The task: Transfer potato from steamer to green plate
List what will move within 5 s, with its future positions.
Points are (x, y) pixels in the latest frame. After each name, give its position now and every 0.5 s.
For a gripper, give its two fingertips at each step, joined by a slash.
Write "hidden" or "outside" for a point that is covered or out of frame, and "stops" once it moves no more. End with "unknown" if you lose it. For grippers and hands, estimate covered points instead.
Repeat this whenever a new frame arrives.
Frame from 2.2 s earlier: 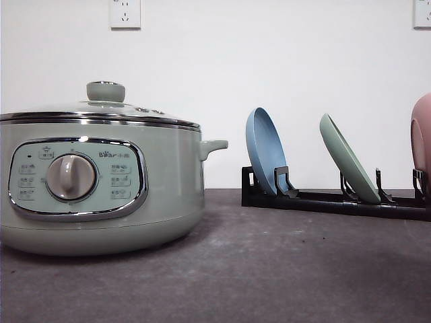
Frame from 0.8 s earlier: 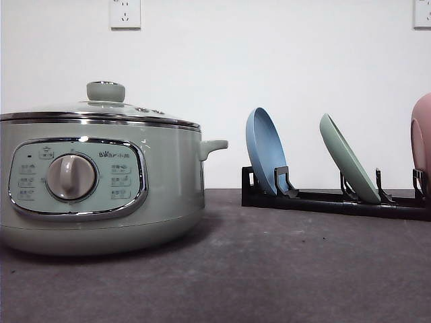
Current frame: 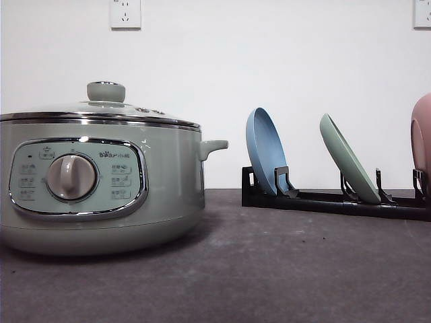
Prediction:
green plate: (349, 159) (349, 159) (349, 159) (349, 159) (349, 159) (349, 159) (349, 159) (350, 127) (351, 67) (361, 38) (359, 88)
robot's right gripper: outside outside outside (322, 29)/(352, 47) (310, 91)/(336, 102) (312, 124)/(325, 129) (318, 128)/(319, 128) (318, 119)/(318, 119) (317, 31)/(317, 31) outside (307, 54)/(307, 54)

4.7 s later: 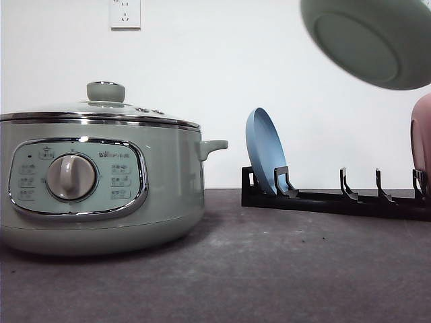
green plate: (370, 36) (349, 133) (335, 199) (330, 235) (331, 251) (331, 261) stops
robot's left gripper: outside outside outside outside outside outside outside outside outside (96, 52)/(126, 35) (120, 107)/(150, 98)
robot's right gripper: outside (303, 105)/(304, 105) (284, 194)/(284, 194) (278, 260)/(279, 260) (271, 274)/(290, 253) (252, 77)/(275, 82) outside outside stops

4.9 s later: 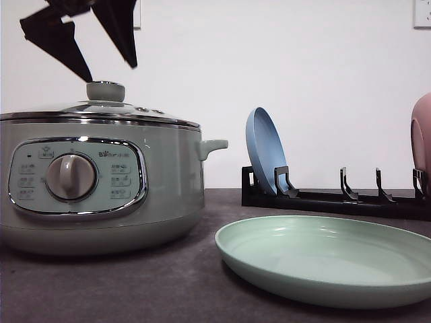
glass steamer lid: (99, 110) (99, 110) (99, 110) (99, 110) (99, 110) (79, 68) (34, 43) (12, 40) (8, 42) stops
robot's left gripper: (120, 98)/(150, 87) (119, 117)/(149, 110) (120, 118)/(148, 112) (126, 121)/(140, 118) (133, 118)/(133, 118) (117, 74)/(117, 74) (15, 19)/(15, 19) outside outside stops
robot's right gripper: outside outside outside outside outside outside outside outside outside (100, 47)/(128, 68) (75, 122)/(115, 134)

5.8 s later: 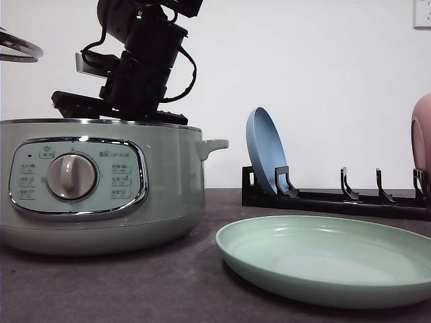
glass steamer lid: (7, 43) (7, 43) (7, 43) (9, 41) (12, 37) (17, 32) (24, 28) (29, 26) (40, 23) (67, 51) (90, 75)
brown potato: hidden hidden (125, 82) (183, 37) (266, 19) (322, 97) (329, 215) (330, 240) (325, 240) stops
robot's left gripper: outside outside outside outside outside outside (4, 19)/(5, 19) (17, 17)/(17, 17) (48, 18)/(48, 18) (101, 54)/(101, 54) (124, 71)/(124, 71)
robot's right gripper: (78, 171)/(118, 175) (86, 175)/(103, 177) (96, 133)/(110, 136) outside outside/(266, 2) (304, 105)/(318, 110) (300, 203)/(317, 209) (290, 227)/(330, 239) (277, 132)/(323, 150) (296, 22)/(339, 46) outside/(363, 17)

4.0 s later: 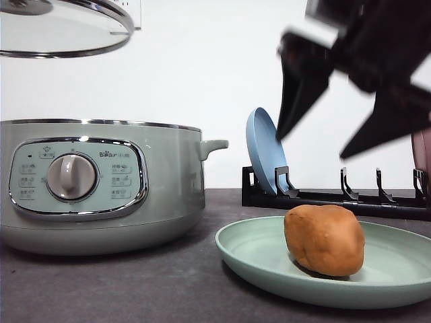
glass steamer lid: (40, 23) (67, 51) (90, 75) (93, 89) (96, 103) (98, 107) stops
robot's left gripper: (48, 18)/(48, 18) (101, 54)/(101, 54) (124, 71)/(124, 71) (129, 100)/(129, 100) (130, 108)/(130, 108) (132, 114)/(132, 114) (130, 115)/(131, 115) (133, 115)/(133, 115) (122, 118)/(139, 116) (113, 93)/(140, 87) outside
robot's right gripper: (277, 132)/(323, 150) (296, 22)/(339, 46) outside/(363, 17) outside/(368, 22) outside/(368, 22) outside/(369, 22) outside/(369, 22) outside/(369, 22) outside/(369, 22) outside/(368, 22) outside/(351, 23)

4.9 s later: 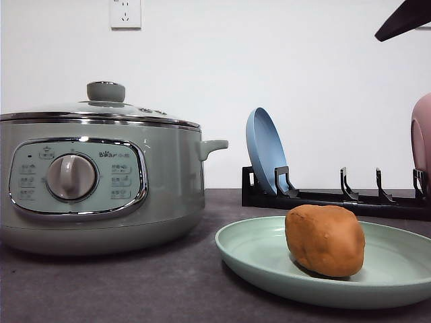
robot's left gripper: (89, 15)/outside outside outside outside outside outside outside outside outside stops
robot's right gripper: outside/(359, 26) outside outside outside outside outside outside outside outside outside outside

